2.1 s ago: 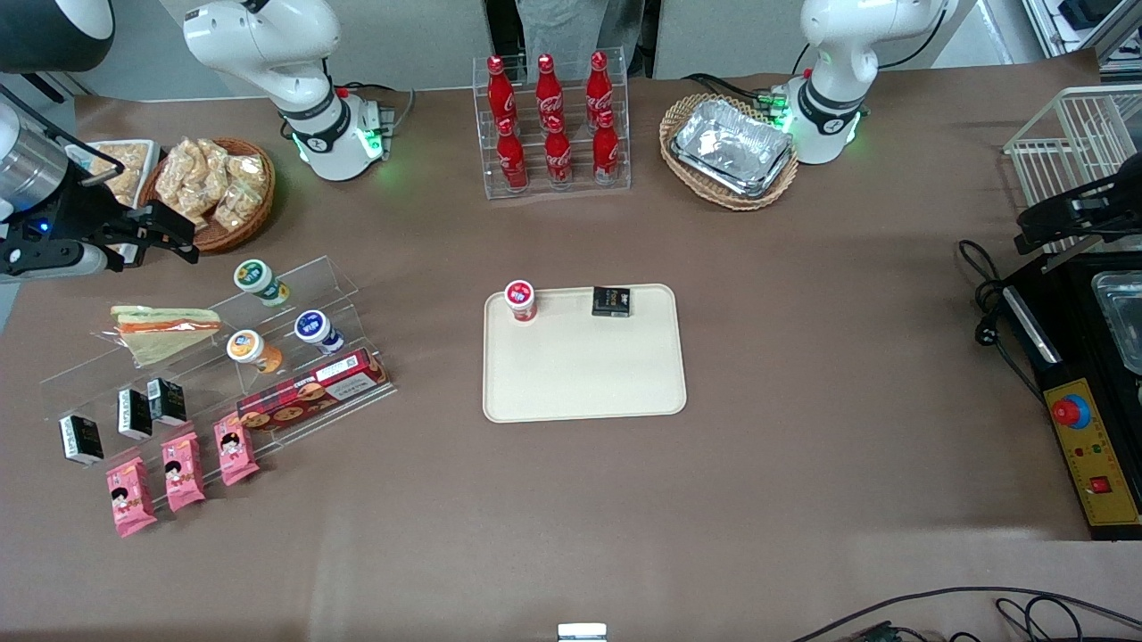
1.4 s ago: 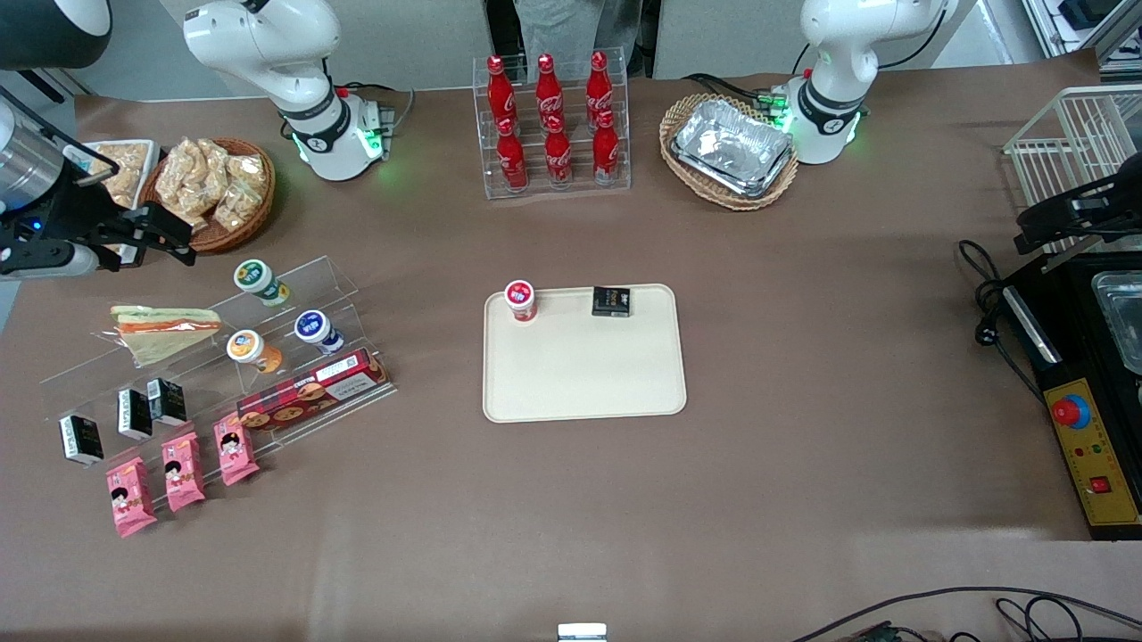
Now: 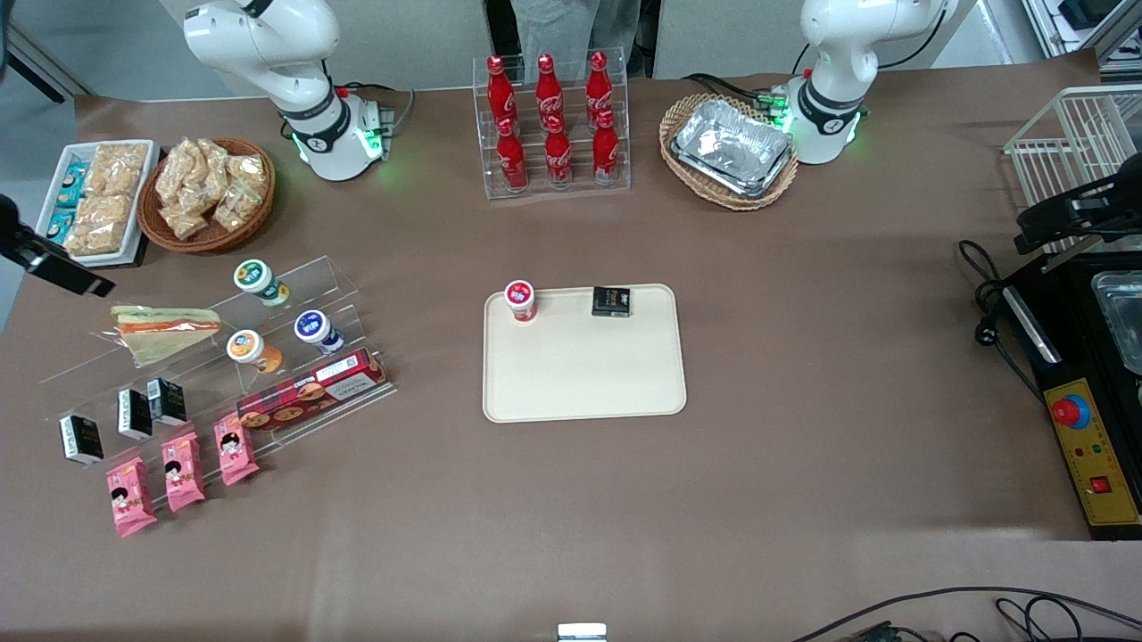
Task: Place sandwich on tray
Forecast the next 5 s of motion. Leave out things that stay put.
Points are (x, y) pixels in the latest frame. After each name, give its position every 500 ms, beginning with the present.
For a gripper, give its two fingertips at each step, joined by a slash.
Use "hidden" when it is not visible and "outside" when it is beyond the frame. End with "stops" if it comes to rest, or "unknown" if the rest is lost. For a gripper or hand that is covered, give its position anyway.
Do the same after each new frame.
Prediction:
wrapped triangular sandwich: (164, 330) (164, 330) (164, 330) (164, 330) (164, 330) (164, 330) (164, 330) (164, 330) (165, 331) (170, 333) (195, 328)
gripper: (65, 256)/(109, 289) (30, 242)/(64, 284) (41, 232)/(56, 286) (80, 263)/(82, 314) (115, 282)/(113, 330) (135, 294)/(130, 340) (135, 305)/(131, 350) (143, 307)/(140, 352) (152, 314)/(151, 349) (161, 325)/(160, 344) (147, 321)/(147, 334)

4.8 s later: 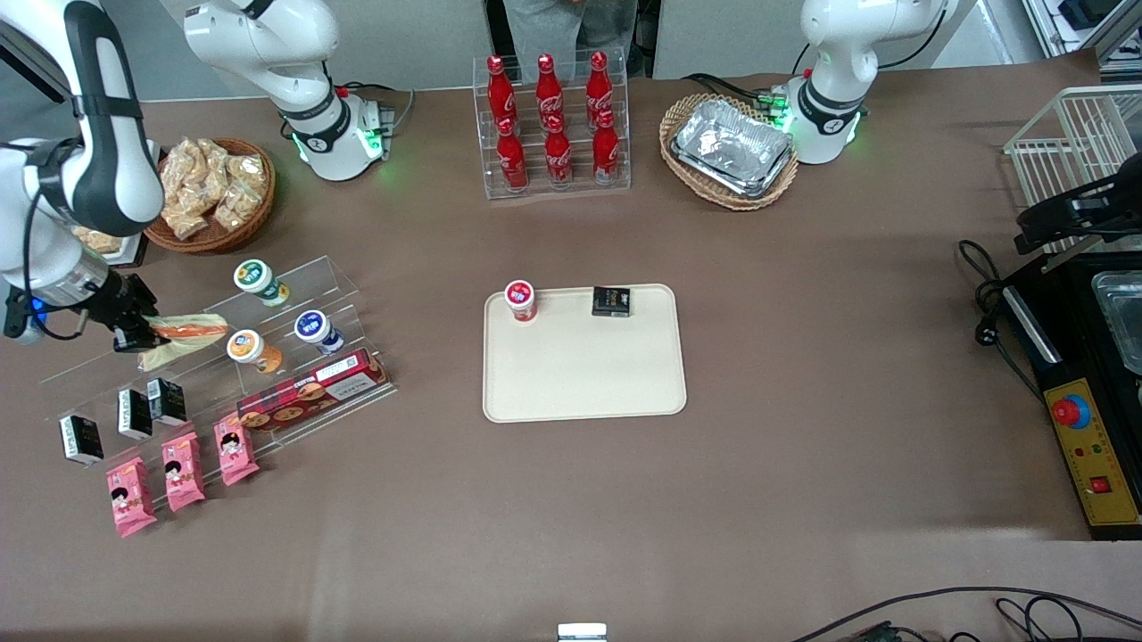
wrapped triangular sandwich: (175, 335) (229, 316) (283, 297) (379, 299) (515, 355) (567, 382) (576, 383) stops
gripper: (165, 332)/(165, 343) (105, 299)/(106, 311) (201, 285)/(201, 298) (374, 295)/(372, 308) (521, 353)/(518, 364) (561, 377)/(559, 387) (568, 375)/(566, 385) (573, 378)/(572, 387) (569, 381)/(567, 397) (571, 371)/(566, 409) (549, 365)/(539, 413)

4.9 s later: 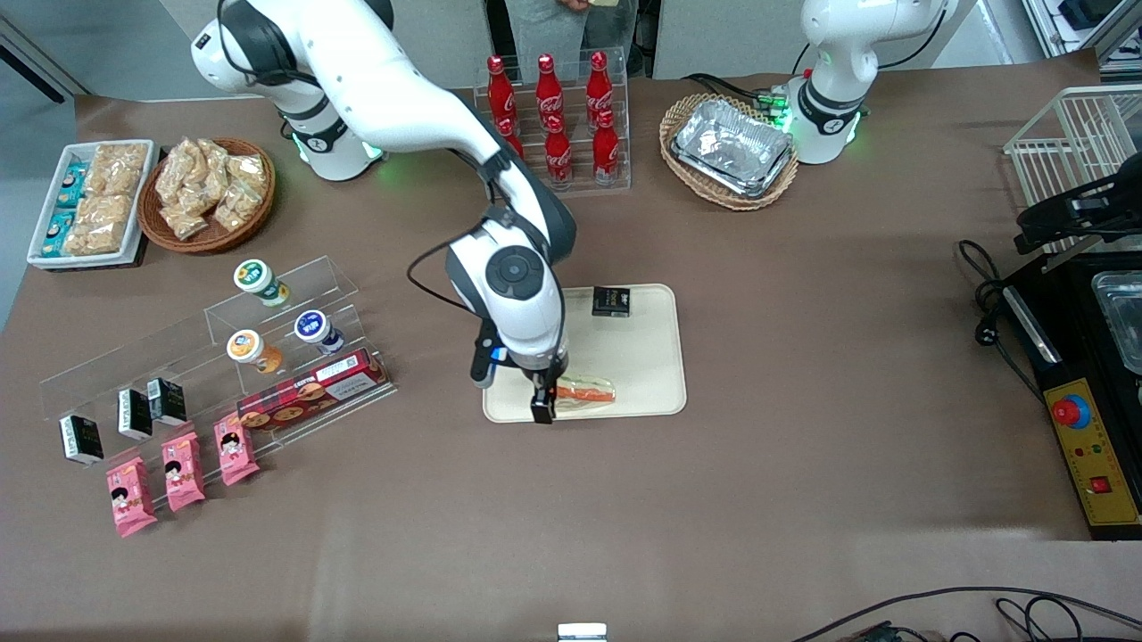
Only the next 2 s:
gripper: (558, 369)/(550, 416) (470, 352)/(460, 410) (336, 313)/(370, 361) (207, 319)/(262, 338) (112, 318)/(179, 316)

